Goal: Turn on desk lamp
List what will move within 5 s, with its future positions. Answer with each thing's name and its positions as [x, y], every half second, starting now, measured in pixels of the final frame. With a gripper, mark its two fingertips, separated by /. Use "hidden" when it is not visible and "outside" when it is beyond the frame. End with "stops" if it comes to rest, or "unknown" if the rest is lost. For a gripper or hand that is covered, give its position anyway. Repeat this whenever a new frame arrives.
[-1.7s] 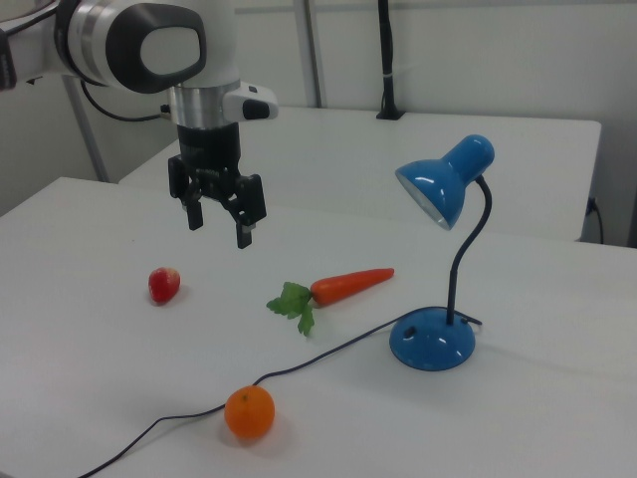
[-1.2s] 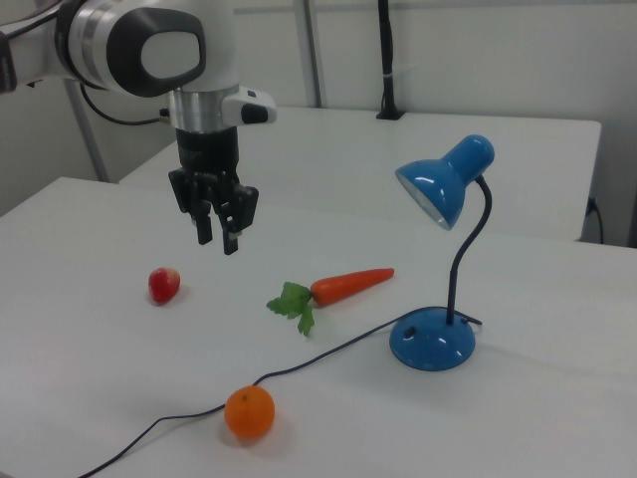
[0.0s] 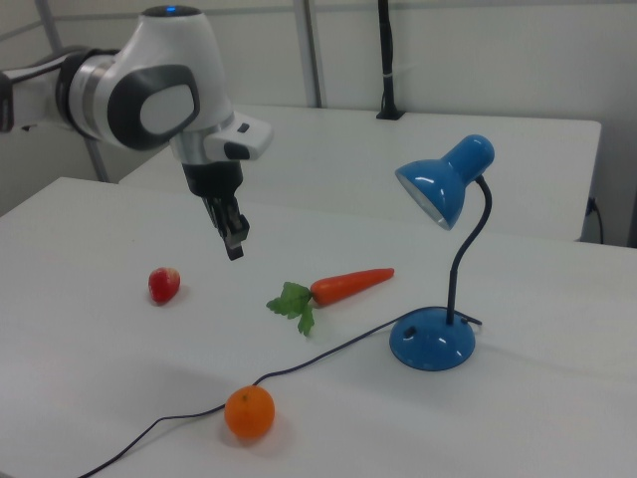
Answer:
gripper: [242, 257]/[241, 257] [286, 276]/[286, 276] [338, 308]/[337, 308] [383, 333]/[383, 332] [406, 319]/[406, 319] [413, 325]/[413, 324] [416, 327]/[416, 327] [422, 324]/[422, 324] stops

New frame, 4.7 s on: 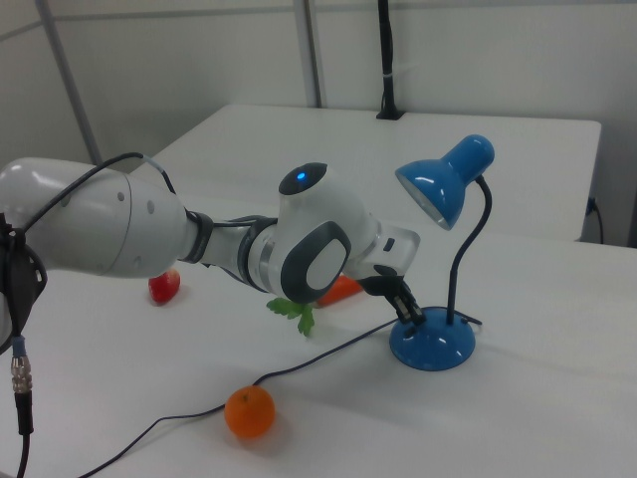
gripper: [426, 320]/[426, 320] [425, 324]/[424, 324] [422, 324]/[422, 323] [419, 325]/[418, 325] [419, 325]/[418, 325] [420, 326]/[420, 326] [422, 328]/[422, 328] [403, 319]/[403, 319] [283, 298]/[281, 296] [250, 264]/[214, 249] [248, 256]/[202, 240]

